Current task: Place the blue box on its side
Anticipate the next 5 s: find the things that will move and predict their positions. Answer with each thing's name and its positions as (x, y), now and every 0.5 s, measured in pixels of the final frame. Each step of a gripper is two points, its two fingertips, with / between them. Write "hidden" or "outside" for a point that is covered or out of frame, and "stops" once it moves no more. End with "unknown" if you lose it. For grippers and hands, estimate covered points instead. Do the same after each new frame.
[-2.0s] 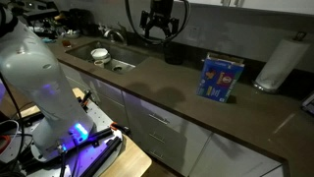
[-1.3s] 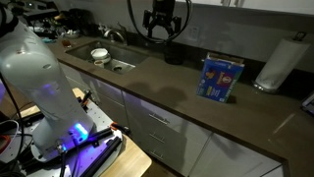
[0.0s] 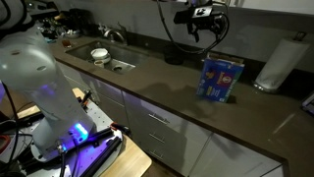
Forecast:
gripper: (217, 42)/(199, 42) (225, 45)/(207, 45) (236, 50)/(218, 49) (241, 57)/(224, 55) (241, 53)/(224, 53) (237, 49)/(220, 49) (244, 50)/(224, 52) (250, 57)/(228, 57) (245, 61)/(224, 60) (249, 57)/(228, 57) (254, 52)/(232, 52)

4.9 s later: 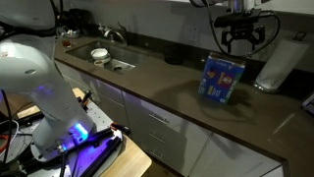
blue box: (222, 78) (222, 78) (222, 79) (220, 79) (218, 78) (216, 78) (205, 76) (189, 73) (196, 68) (208, 65) (211, 67)
gripper: (253, 54)/(231, 54) (254, 57)/(231, 56) (250, 67)/(229, 66) (243, 74)/(229, 72) (237, 74)/(232, 74) (234, 66)/(233, 66) (223, 61)/(223, 61) (203, 59)/(202, 59) (210, 52)/(210, 52) (224, 45)/(224, 45) (222, 47)/(222, 47)

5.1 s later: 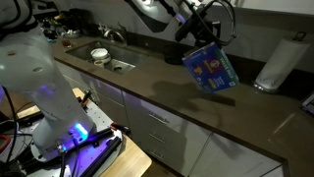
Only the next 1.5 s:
blue box: (210, 68) (200, 77) (194, 80) (189, 82)
gripper: (221, 49)/(220, 49) (205, 59)/(205, 59) (184, 62)/(183, 62) (173, 69)/(164, 71)

